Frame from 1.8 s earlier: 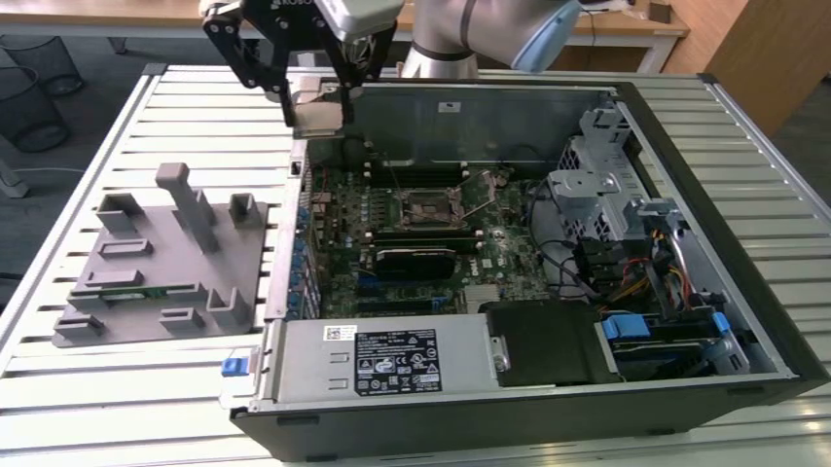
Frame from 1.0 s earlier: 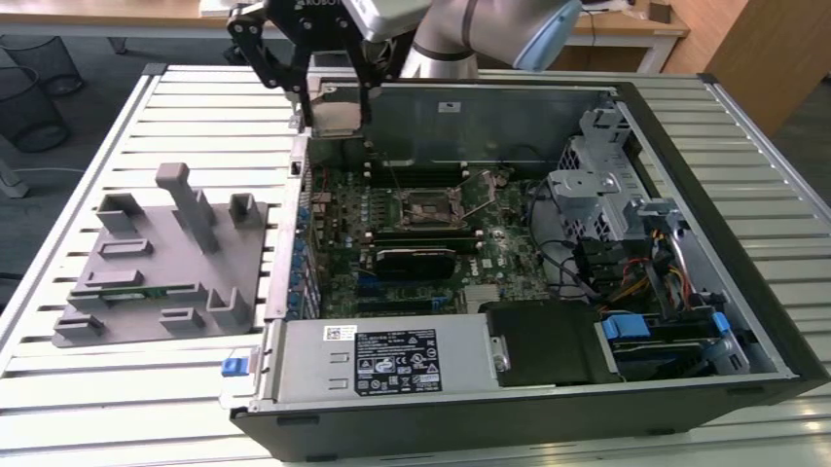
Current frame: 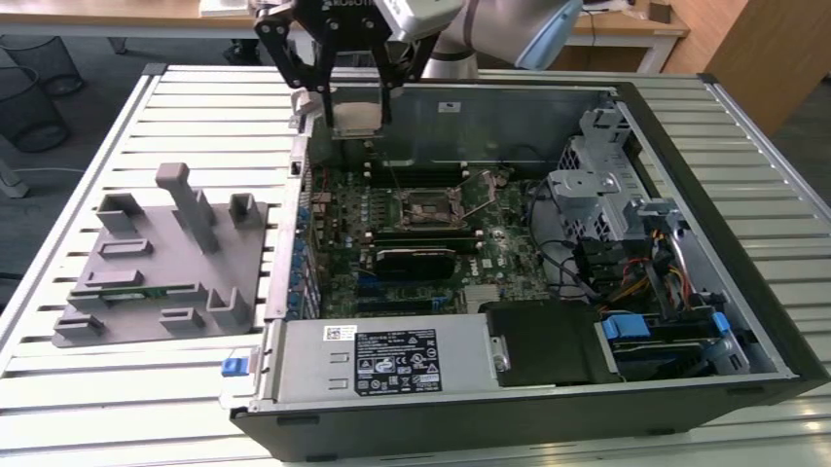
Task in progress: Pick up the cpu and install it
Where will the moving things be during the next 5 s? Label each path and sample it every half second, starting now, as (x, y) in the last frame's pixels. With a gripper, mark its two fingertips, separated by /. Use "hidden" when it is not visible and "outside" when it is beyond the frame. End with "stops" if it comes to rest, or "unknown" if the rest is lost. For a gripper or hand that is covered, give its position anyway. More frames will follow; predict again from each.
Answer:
silver square CPU: (357, 119) (369, 119) (380, 119) (392, 119) (400, 116) (407, 112) (412, 108) (414, 101) (418, 97) stops
gripper: (382, 130)/(337, 133) (392, 130)/(347, 133) (401, 130)/(356, 133) (413, 130)/(369, 133) (426, 129)/(382, 132) (430, 124)/(386, 127) (431, 117)/(389, 120) (433, 111)/(391, 114) (436, 107)/(394, 110) (439, 106)/(398, 108) (442, 106)/(401, 108)

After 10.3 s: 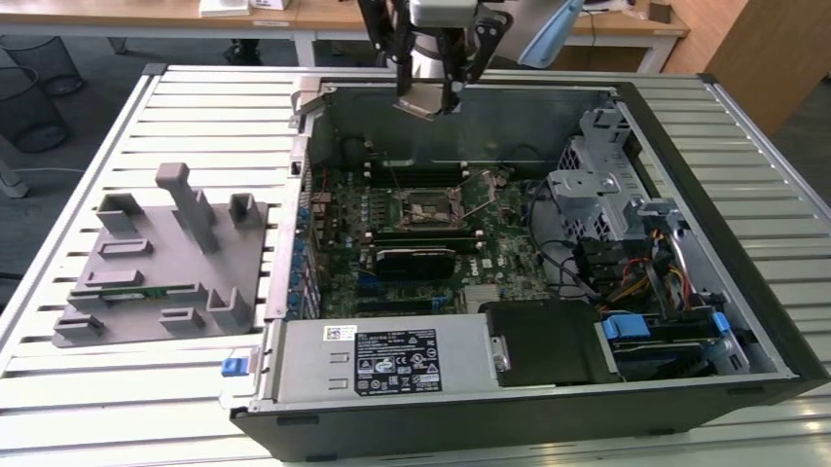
silver square CPU: (423, 101) (423, 101) (423, 102) (423, 104) (422, 107) (422, 109) (422, 111) (422, 113) stops
gripper: (444, 118)/(407, 105) (443, 120)/(409, 105) (443, 121)/(409, 105) (441, 124)/(410, 107) (440, 128)/(411, 109) (439, 130)/(412, 110) (438, 133)/(414, 112) (436, 136)/(415, 113) (434, 139)/(417, 115) stops

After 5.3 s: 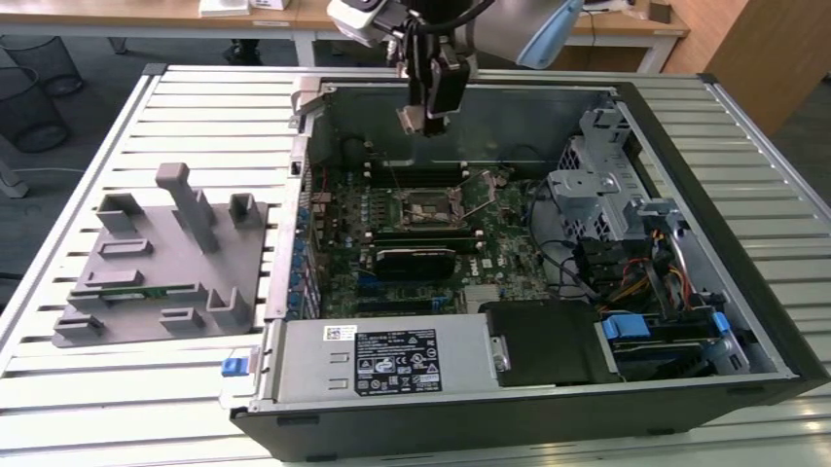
silver square CPU: (423, 119) (424, 122) (424, 124) (424, 126) (425, 129) (426, 133) (428, 137) (429, 141) (430, 145) (430, 150) (430, 156)
gripper: (430, 142)/(418, 118) (429, 147)/(420, 123) (428, 150)/(420, 126) (429, 150)/(421, 126) (430, 151)/(423, 128) (429, 155)/(423, 132) (431, 158)/(425, 135) (434, 161)/(428, 137) (433, 166)/(427, 142) (432, 171)/(426, 148) (432, 177)/(426, 154)

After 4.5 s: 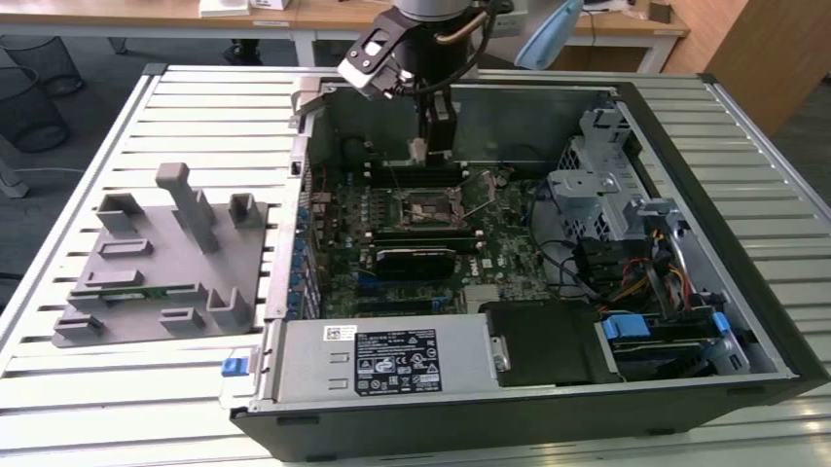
silver square CPU: (430, 150) (430, 156) (430, 161) (430, 166) (430, 169) (431, 172) (431, 174) (431, 175) (431, 177) stops
gripper: (432, 171)/(426, 148) (432, 177)/(426, 154) (432, 183)/(426, 159) (431, 187)/(426, 163) (432, 190)/(426, 166) (433, 191)/(427, 168) (433, 194)/(427, 171) (433, 197)/(427, 174) (432, 198)/(427, 175) stops

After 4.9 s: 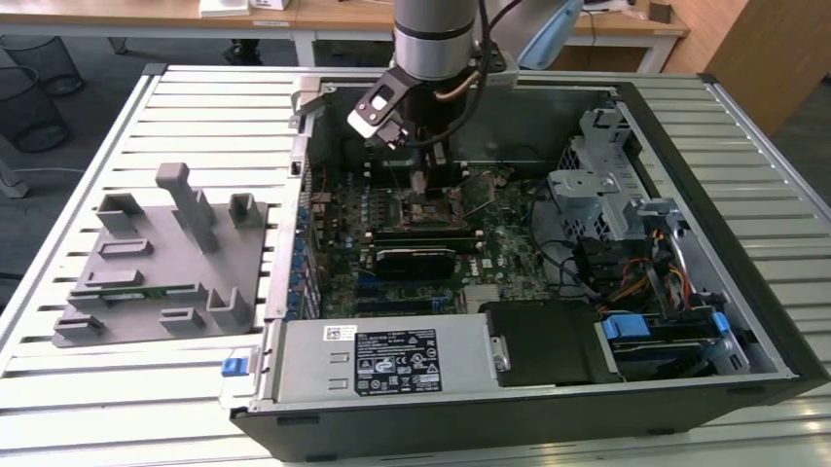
silver square CPU: (431, 183) (431, 186) (431, 189) (431, 191) (430, 194) (430, 196) (430, 198) stops
gripper: (431, 204)/(427, 181) (431, 207)/(426, 184) (431, 209)/(426, 187) (431, 212)/(426, 189) (430, 215)/(426, 192) (430, 217)/(426, 194) (430, 219)/(425, 196) stops

